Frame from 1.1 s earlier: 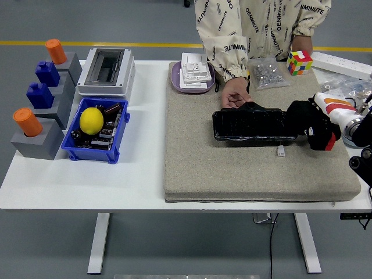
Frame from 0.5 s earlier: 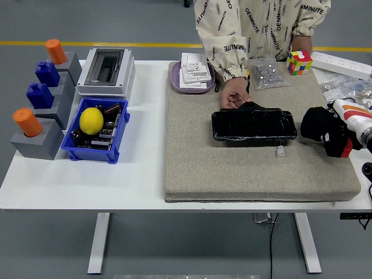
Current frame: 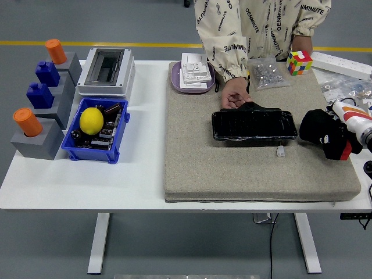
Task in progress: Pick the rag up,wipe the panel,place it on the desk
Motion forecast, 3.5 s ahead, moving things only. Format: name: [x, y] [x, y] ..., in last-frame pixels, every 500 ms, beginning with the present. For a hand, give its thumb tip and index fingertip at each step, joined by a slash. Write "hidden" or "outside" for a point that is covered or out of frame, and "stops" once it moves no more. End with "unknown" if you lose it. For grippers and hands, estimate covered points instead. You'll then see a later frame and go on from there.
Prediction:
right robot hand: [320, 140]/[321, 119] [318, 135]/[323, 117] [318, 129]/[327, 114] [324, 106]/[340, 95] [348, 78]/[360, 65] [371, 76]/[368, 54] outside outside

